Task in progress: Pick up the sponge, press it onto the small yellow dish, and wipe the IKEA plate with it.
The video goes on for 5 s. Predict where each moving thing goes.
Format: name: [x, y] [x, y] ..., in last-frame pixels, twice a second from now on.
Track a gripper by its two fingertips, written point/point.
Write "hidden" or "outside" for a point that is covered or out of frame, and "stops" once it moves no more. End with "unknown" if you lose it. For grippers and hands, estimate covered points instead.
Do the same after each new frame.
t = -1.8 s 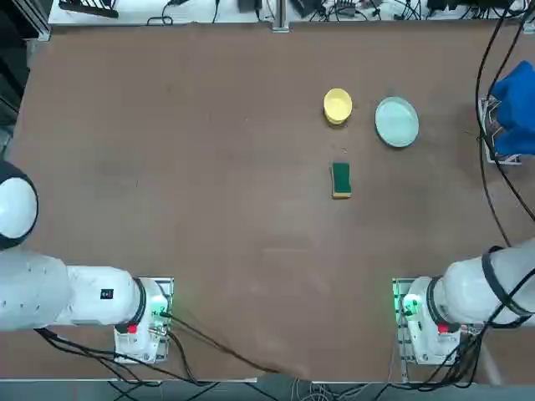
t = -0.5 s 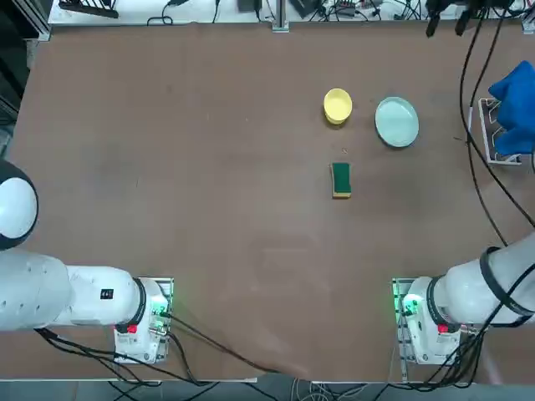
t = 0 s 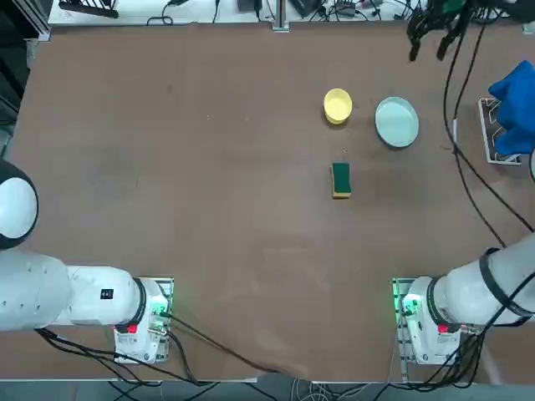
right gripper: [412, 60]/[440, 59] [385, 81]/[412, 81] [381, 84]/[408, 85] [372, 96]/[398, 98] [363, 105]/[388, 108] [355, 113]/[379, 117] [348, 128]/[371, 132] [341, 147]/[363, 150] [337, 162]/[358, 165] [335, 170]/[354, 173] [333, 175]/[353, 178]

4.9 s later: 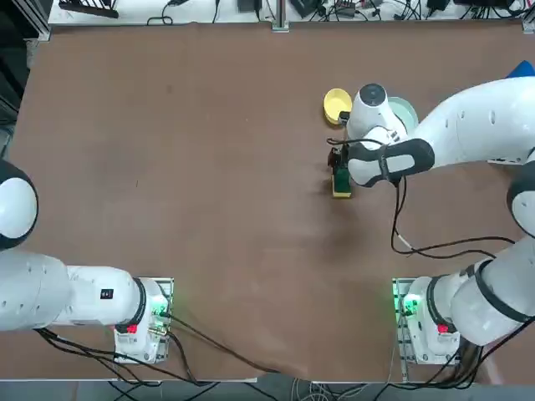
green and yellow sponge: [341, 180] [341, 180] [341, 180] [341, 180] [341, 180] [341, 180] [340, 177] [342, 161] [344, 140] [353, 109] [350, 98]
right gripper: [334, 175]/[353, 177] [333, 178]/[352, 180] [332, 181]/[351, 182] [331, 183]/[351, 183] [331, 184]/[350, 184] [334, 184]/[347, 184] [335, 180]/[344, 180] [337, 163]/[346, 163] [339, 142]/[349, 142] [348, 111]/[357, 111] [345, 99]/[354, 99]

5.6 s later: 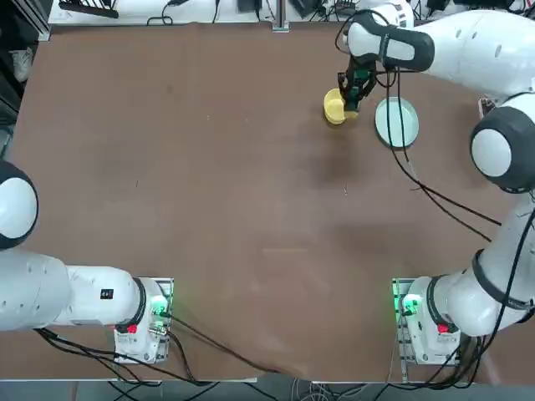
green and yellow sponge: [349, 104] [346, 111] [344, 113] [343, 112] [342, 111] stops
right gripper: [344, 105]/[354, 105] [342, 112]/[351, 112] [340, 114]/[349, 114] [339, 112]/[348, 112] [338, 111]/[347, 111] [336, 111]/[345, 111] stops

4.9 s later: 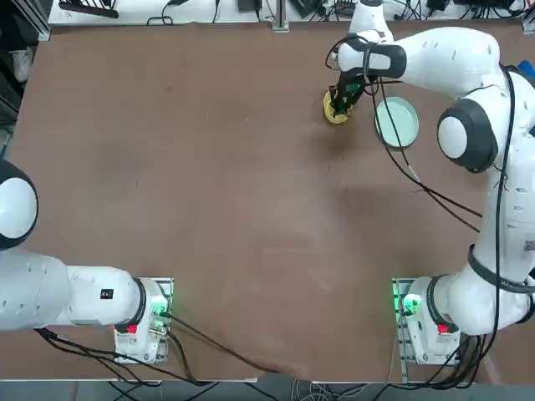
green and yellow sponge: [339, 109] [338, 108] [338, 104] [338, 98] [346, 92] [363, 90] [388, 94] [396, 114] [400, 127] [402, 131] [408, 132]
right gripper: [334, 109]/[343, 109] [334, 109]/[343, 109] [334, 105]/[342, 105] [334, 99]/[343, 99] [342, 92]/[350, 91] [359, 91]/[367, 90] [384, 95]/[392, 94] [392, 115]/[400, 114] [396, 128]/[405, 126] [398, 133]/[406, 131] [404, 134]/[412, 132]

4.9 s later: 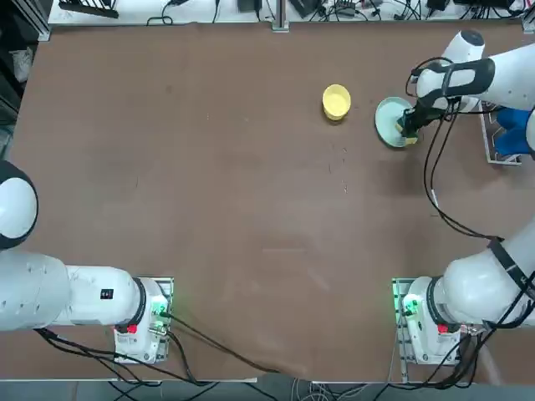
green and yellow sponge: [406, 132] [404, 126] [399, 118] [393, 114] [386, 115] [384, 118] [391, 124] [401, 129] [406, 127] [404, 119] [398, 117]
right gripper: [402, 134]/[410, 132] [400, 128]/[408, 126] [395, 120]/[404, 118] [389, 116]/[397, 114] [382, 117]/[390, 115] [380, 120]/[388, 118] [387, 125]/[395, 124] [397, 131]/[405, 129] [402, 128]/[410, 127] [400, 121]/[408, 119] [394, 118]/[402, 117]

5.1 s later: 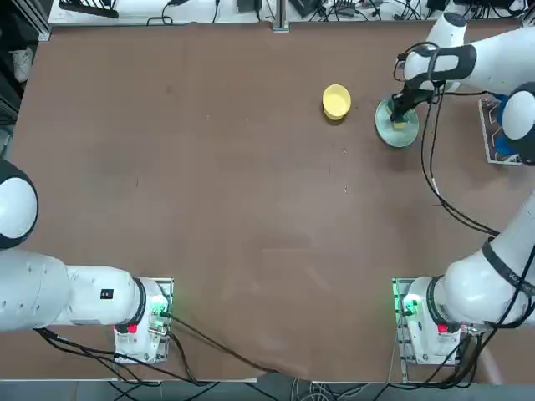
green and yellow sponge: [396, 116] [388, 118] [391, 122] [399, 124] [406, 121] [408, 108] [397, 108] [374, 124] [351, 143] [341, 158] [338, 163]
right gripper: [392, 118]/[400, 116] [384, 119]/[392, 118] [387, 124]/[395, 122] [395, 126]/[403, 124] [402, 123]/[410, 121] [403, 110]/[412, 108] [393, 109]/[401, 108] [370, 126]/[378, 125] [347, 146]/[355, 145] [337, 160]/[345, 159] [334, 166]/[343, 165]

